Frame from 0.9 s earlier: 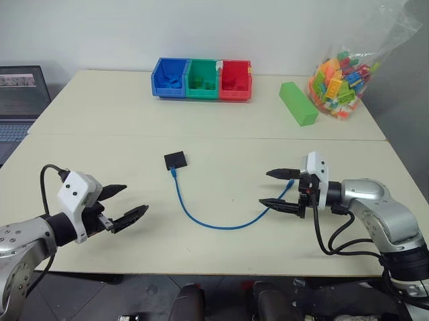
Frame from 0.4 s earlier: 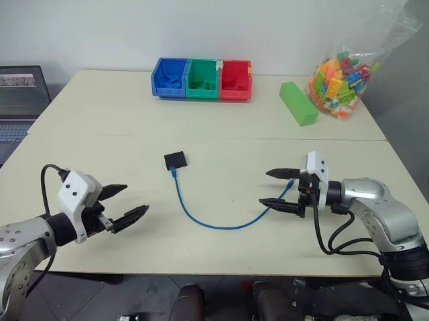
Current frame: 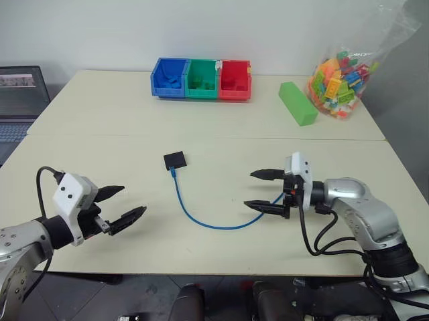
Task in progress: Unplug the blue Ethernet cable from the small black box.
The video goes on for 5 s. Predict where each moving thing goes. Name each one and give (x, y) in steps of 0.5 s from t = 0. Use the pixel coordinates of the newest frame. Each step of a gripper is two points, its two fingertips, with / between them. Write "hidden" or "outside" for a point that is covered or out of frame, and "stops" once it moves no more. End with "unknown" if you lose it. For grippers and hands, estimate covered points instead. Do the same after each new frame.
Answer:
small black box: (175, 160) (175, 160) (175, 160) (177, 167) (198, 172) (213, 175) (214, 174) (212, 171) (193, 173) (188, 169) (190, 169)
blue Ethernet cable: (227, 207) (227, 207) (227, 207) (250, 199) (274, 190) (289, 186) (289, 186) (288, 184) (278, 177) (275, 174) (275, 174)
left gripper: (125, 187)/(147, 207) (105, 197)/(124, 219) (116, 194)/(133, 219) (125, 202)/(140, 228) (139, 200)/(151, 227) (148, 198)/(160, 225) (149, 196)/(162, 221) (155, 184)/(169, 203) (177, 172)/(186, 184) (186, 170)/(191, 177) (191, 171)/(194, 176)
right gripper: (250, 175)/(243, 203) (188, 179)/(174, 206) (178, 193)/(169, 208) (205, 189)/(201, 194) (227, 184)/(225, 192) (231, 176)/(227, 187) (228, 178)/(224, 187) (226, 176)/(225, 181) (211, 173)/(212, 178) (207, 168)/(208, 175) (208, 164)/(210, 174)

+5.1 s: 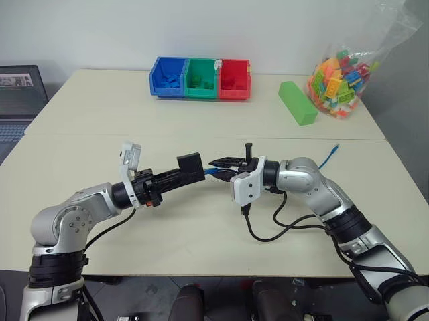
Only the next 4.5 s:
small black box: (191, 169) (191, 175) (199, 179) (200, 180) (201, 181) (200, 186) (194, 191) (172, 176) (152, 159) (140, 156)
blue Ethernet cable: (276, 174) (276, 179) (280, 181) (280, 183) (282, 185) (280, 189) (283, 191) (295, 186) (305, 179) (312, 175)
left gripper: (192, 171)/(195, 176) (192, 176)/(194, 181) (199, 181)/(200, 187) (200, 181)/(200, 187) (201, 183)/(202, 189) (200, 187)/(200, 194) (194, 191)/(195, 198) (171, 177)/(174, 183) (150, 160)/(156, 165) (137, 156)/(145, 162)
right gripper: (208, 163)/(210, 174) (216, 164)/(214, 185) (215, 180)/(212, 196) (215, 182)/(211, 196) (214, 184)/(213, 192) (213, 191)/(212, 194) (223, 191)/(223, 194) (230, 177)/(227, 188) (227, 162)/(221, 183) (224, 156)/(216, 182)

